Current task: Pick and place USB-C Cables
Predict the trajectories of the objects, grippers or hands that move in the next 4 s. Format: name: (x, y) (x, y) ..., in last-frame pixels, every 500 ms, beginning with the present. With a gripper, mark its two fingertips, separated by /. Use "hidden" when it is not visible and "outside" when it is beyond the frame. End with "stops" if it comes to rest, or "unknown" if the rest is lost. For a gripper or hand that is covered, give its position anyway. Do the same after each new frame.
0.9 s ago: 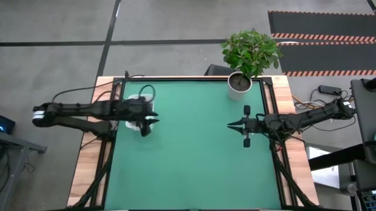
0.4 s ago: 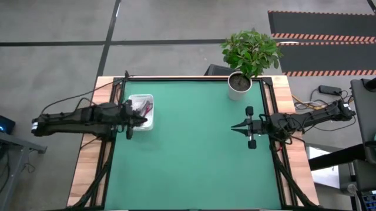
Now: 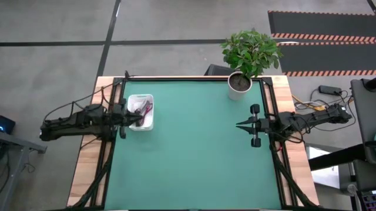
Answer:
robot's left gripper: (144, 118)/(144, 118) (149, 125)/(149, 125) (150, 124)/(150, 124) stops
robot's right gripper: (238, 125)/(238, 124) (247, 121)/(247, 121) (242, 124)/(242, 123) (241, 114)/(241, 113) stops

